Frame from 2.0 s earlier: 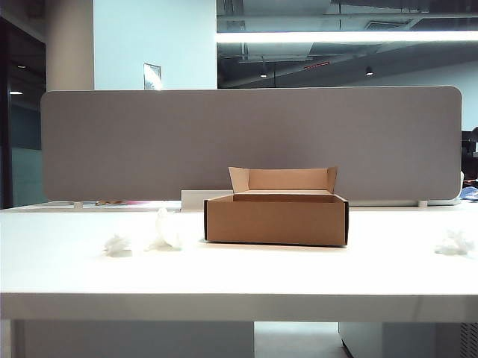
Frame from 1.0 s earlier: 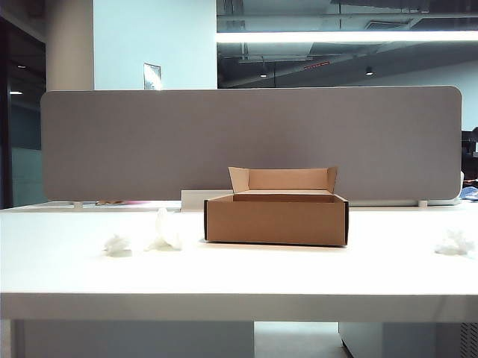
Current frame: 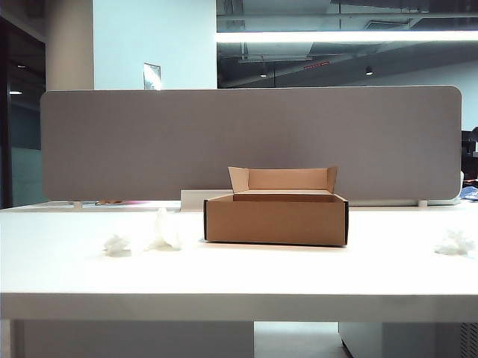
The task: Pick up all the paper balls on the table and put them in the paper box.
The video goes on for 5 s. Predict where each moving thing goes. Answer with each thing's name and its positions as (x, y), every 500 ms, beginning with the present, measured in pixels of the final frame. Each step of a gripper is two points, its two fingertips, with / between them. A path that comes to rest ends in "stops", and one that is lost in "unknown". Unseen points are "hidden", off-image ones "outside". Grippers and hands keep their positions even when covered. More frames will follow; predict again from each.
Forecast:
crumpled white paper ball: (455, 243) (455, 243) (455, 243) (455, 243) (455, 243) (425, 216) (349, 159) (313, 185) (291, 179) (299, 156) (312, 155)
robot's left gripper: outside outside outside (28, 123)/(47, 116) (61, 160)/(84, 153) (86, 179)/(109, 172) (93, 169)/(114, 162) (97, 169)/(118, 164) (83, 219)/(135, 208) (92, 234)/(138, 226) (112, 224)/(157, 218)
robot's right gripper: outside outside (462, 159)/(477, 159) (445, 216)/(476, 216) (446, 249)/(477, 249) (444, 247)/(449, 247) (345, 164)/(347, 164) (305, 187)/(313, 189) (285, 168)/(318, 181) (286, 143)/(318, 155) (305, 140)/(320, 144)

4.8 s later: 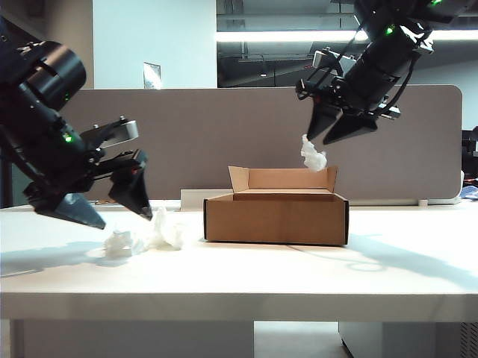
crumpled white paper ball: (313, 154) (310, 157) (308, 157) (307, 157) (306, 157) (304, 157) (303, 157) (304, 157) (290, 174) hidden hidden
small white paper ball: (117, 245) (117, 245) (117, 244) (129, 188) (174, 127) (222, 143) (254, 177) hidden hidden hidden hidden
robot's left gripper: (105, 227)/(150, 219) (108, 231)/(154, 226) (108, 244)/(136, 242) (124, 207)/(125, 207) (175, 128)/(176, 128) (224, 146)/(225, 145) (253, 181)/(253, 181) (239, 201)/(265, 196) (256, 161)/(288, 145) (258, 161)/(289, 144) (176, 201)/(213, 193)
robot's right gripper: (305, 140)/(321, 144) (310, 142)/(311, 142) (306, 141)/(306, 141) (306, 141)/(306, 141) (305, 141)/(305, 141) (305, 140)/(305, 140) (305, 140)/(305, 141) (305, 140)/(305, 141) (292, 142)/(316, 150) (289, 148)/(314, 158) (301, 172)/(327, 181)

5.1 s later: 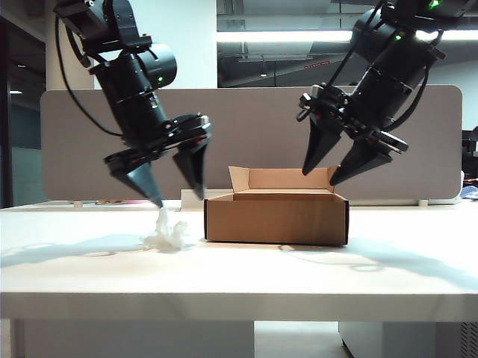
pointed white paper ball: (164, 233) (164, 233) (160, 234) (205, 179) (252, 158) (243, 214) (243, 217) stops
robot's left gripper: (164, 207)/(202, 200) (152, 215)/(169, 215) (156, 225)/(164, 225) (189, 167)/(189, 167) (252, 148)/(253, 148) (245, 150)/(260, 145) (235, 106)/(238, 105) (215, 118)/(216, 118) (186, 115)/(187, 115) (161, 95)/(161, 95) (130, 80)/(131, 79)
robot's right gripper: (303, 175)/(329, 185) (312, 178)/(340, 189) (312, 177)/(340, 188) (326, 158)/(338, 163) (342, 124)/(344, 125) (362, 91)/(363, 91) (428, 81)/(428, 81) outside outside outside outside

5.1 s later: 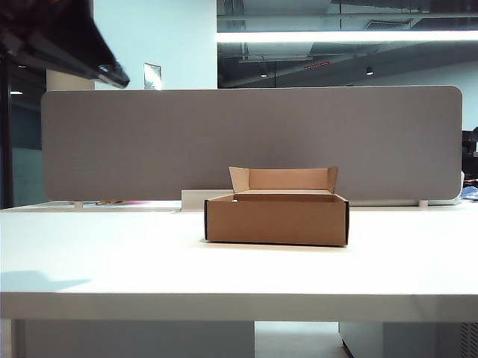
robot's left gripper: (125, 82)/(125, 81) (95, 51)/(96, 50) (65, 11)/(65, 10) outside (37, 7)/(37, 7) (19, 63)/(20, 63) outside outside outside outside outside

